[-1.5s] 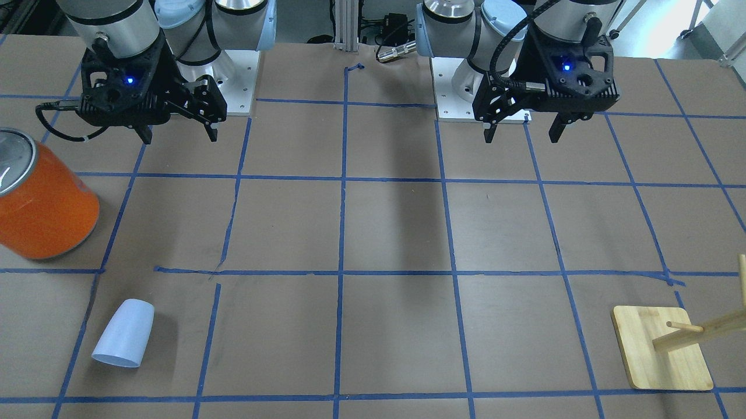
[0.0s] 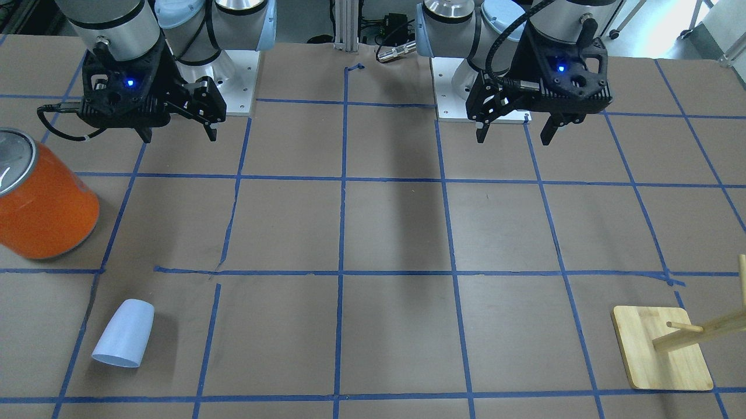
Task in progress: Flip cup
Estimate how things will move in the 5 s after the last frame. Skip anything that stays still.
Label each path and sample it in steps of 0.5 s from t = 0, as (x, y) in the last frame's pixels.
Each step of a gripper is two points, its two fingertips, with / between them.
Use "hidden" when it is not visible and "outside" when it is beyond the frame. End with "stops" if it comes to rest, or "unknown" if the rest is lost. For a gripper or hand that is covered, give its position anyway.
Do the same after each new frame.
light blue cup: (124, 334) (124, 334) (124, 334) (124, 334) (124, 334) (124, 334) (124, 334) (124, 334) (163, 335) (212, 336) (265, 336)
robot's right gripper: (212, 137)/(152, 139) (203, 142)/(143, 142) (159, 190)/(100, 185) (147, 264)/(91, 261) (141, 302)/(88, 295) (148, 318)/(99, 311) (152, 331)/(105, 324) (146, 335)/(107, 330) (150, 329)/(108, 331) (232, 318)/(192, 339) (315, 310)/(289, 342)

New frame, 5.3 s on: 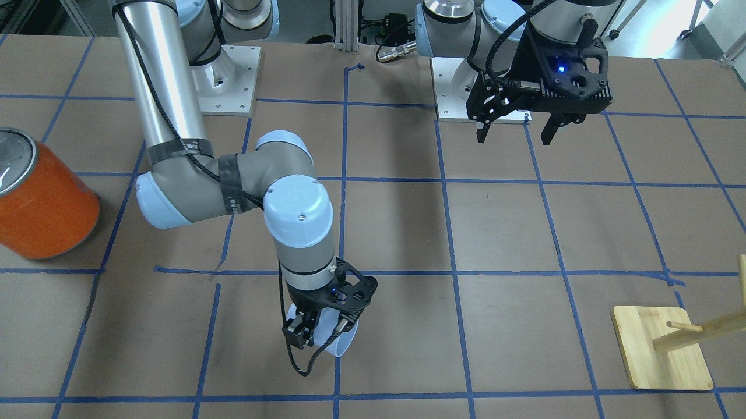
light blue cup: (330, 332) (364, 305) (382, 289) (390, 280) (394, 277) stops
robot's left gripper: (542, 141)/(483, 140) (542, 142)/(483, 140) (542, 142)/(483, 140) (541, 142)/(483, 140) (541, 142)/(482, 140) (541, 142)/(483, 140) (538, 143)/(480, 141) (531, 160)/(478, 154) (487, 211)/(446, 201) (448, 247)/(415, 235) (438, 273)/(408, 263)
robot's right gripper: (341, 304)/(323, 336) (372, 285)/(364, 317) (381, 273)/(380, 304) (387, 266)/(388, 297) (390, 261)/(392, 295) (390, 256)/(389, 294) (340, 254)/(307, 286) (237, 234)/(184, 237) (193, 191)/(138, 184) (188, 145)/(130, 137) (202, 136)/(144, 129)

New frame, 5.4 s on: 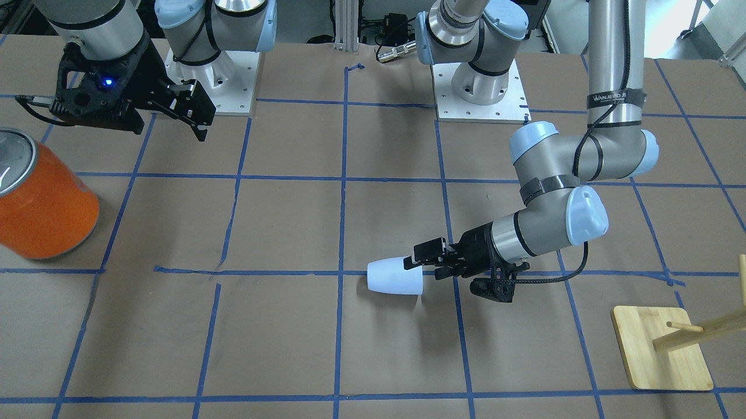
light blue cup: (395, 276) (394, 276) (392, 277) (391, 277) (397, 277) (405, 278) (477, 300) (543, 321) (536, 326) stops
robot's left gripper: (433, 274)/(405, 265) (423, 273)/(396, 264) (413, 273)/(388, 264) (401, 275)/(387, 269) (395, 274)/(392, 273) (409, 275)/(407, 274) (486, 298)/(483, 298) (532, 323)/(529, 323) (527, 333)/(524, 333) (521, 330)/(518, 330) (537, 329)/(514, 328)

